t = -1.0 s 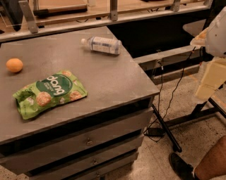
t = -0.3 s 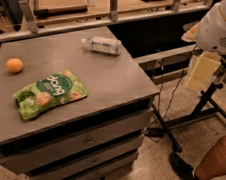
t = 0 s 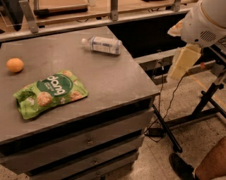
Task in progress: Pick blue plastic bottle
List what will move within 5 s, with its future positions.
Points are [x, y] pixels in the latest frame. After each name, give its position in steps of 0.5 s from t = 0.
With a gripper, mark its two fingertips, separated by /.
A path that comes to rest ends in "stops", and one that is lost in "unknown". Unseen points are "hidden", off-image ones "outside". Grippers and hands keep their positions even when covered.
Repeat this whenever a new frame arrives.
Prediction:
robot gripper: [171, 82]/[168, 33] [152, 72]/[151, 29] [143, 67]/[144, 27] [137, 65]/[140, 26] [129, 61]/[133, 25] [121, 57]/[125, 24] [115, 55]/[120, 24] [112, 56]/[117, 28] [110, 57]/[115, 30] [109, 55]/[114, 36] [109, 53]/[111, 41]

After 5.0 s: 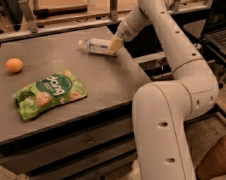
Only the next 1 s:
clear plastic bottle with blue and white label: [100, 47] [94, 44] [87, 36]
robot gripper: [109, 53]/[111, 41] [107, 51]/[107, 37] [101, 43]/[101, 28]

